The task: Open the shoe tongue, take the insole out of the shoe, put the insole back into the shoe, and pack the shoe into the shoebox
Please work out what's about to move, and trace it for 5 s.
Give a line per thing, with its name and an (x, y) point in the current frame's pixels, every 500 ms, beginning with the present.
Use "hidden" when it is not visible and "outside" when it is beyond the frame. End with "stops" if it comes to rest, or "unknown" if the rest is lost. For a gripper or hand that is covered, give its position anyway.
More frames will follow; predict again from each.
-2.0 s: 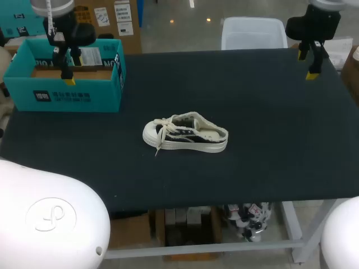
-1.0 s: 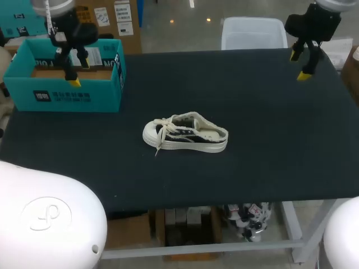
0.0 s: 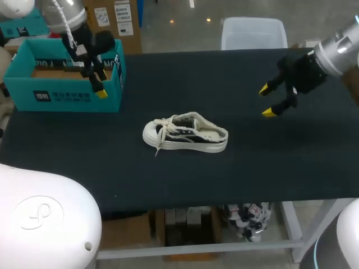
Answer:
robot's left gripper: (104, 84) (116, 88) (126, 87) (137, 96) (146, 98) (154, 97) (154, 98) (155, 98) (168, 102) (184, 111) (191, 120)
robot's right gripper: (266, 101) (253, 112) (244, 121) (239, 128) (230, 130) (226, 137) (220, 140) stops

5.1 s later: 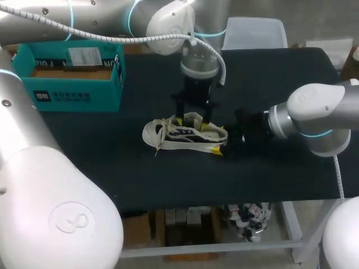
robot's left gripper: (192, 122) (189, 129) (186, 124) (169, 118) (172, 115) (181, 110) (182, 108) (171, 105) (150, 111) (147, 114) (160, 104)

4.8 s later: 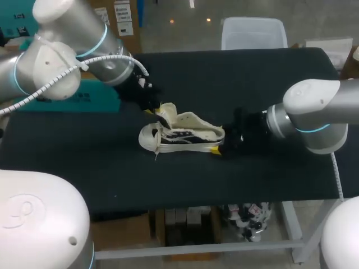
robot's left gripper: (155, 108) (168, 97) (177, 99) (183, 103) (186, 115) (189, 129) (186, 134) (187, 141) (188, 142) (187, 142) (187, 138)

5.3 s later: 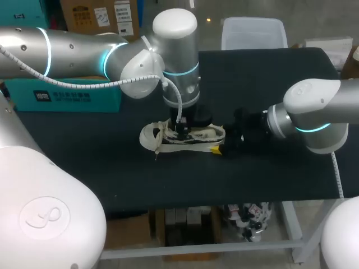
blue and white insole: (185, 137) (185, 136) (185, 134) (185, 133) (186, 132) (188, 132) (192, 131) (196, 128) (197, 123) (200, 119) (205, 119)
robot's left gripper: (186, 139) (187, 138) (187, 133) (188, 130) (189, 130) (192, 131) (201, 133) (200, 125) (197, 119) (197, 105) (197, 114)

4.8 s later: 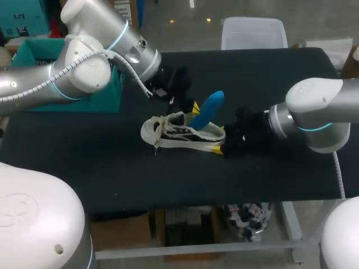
blue and white insole: (202, 117) (210, 123) (210, 126) (212, 135) (212, 136) (213, 135) (214, 126) (210, 113) (185, 106) (161, 98) (137, 106)
robot's left gripper: (196, 109) (203, 116) (204, 119) (201, 125) (200, 132) (211, 133) (211, 123) (207, 109) (195, 95) (160, 94) (124, 105)
robot's right gripper: (218, 140) (218, 140) (218, 140) (218, 140) (218, 140) (218, 140) (218, 140) (224, 135) (236, 114) (222, 98) (203, 101)

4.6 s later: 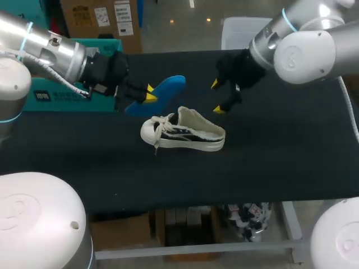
black and white canvas sneaker: (183, 132) (183, 132) (183, 132) (183, 132) (183, 133) (189, 125) (190, 126) (191, 130) (191, 134) (191, 136) (192, 137)
blue and white insole: (156, 97) (132, 108) (108, 119) (106, 122) (110, 124) (126, 115) (133, 111) (137, 108) (142, 105) (144, 105) (146, 107)
robot's left gripper: (152, 95) (119, 108) (106, 117) (104, 120) (109, 121) (122, 115) (134, 106) (142, 103) (145, 102) (147, 104) (148, 105)
robot's right gripper: (217, 97) (200, 104) (191, 112) (190, 114) (191, 115) (200, 107) (200, 114) (201, 121) (202, 126) stops

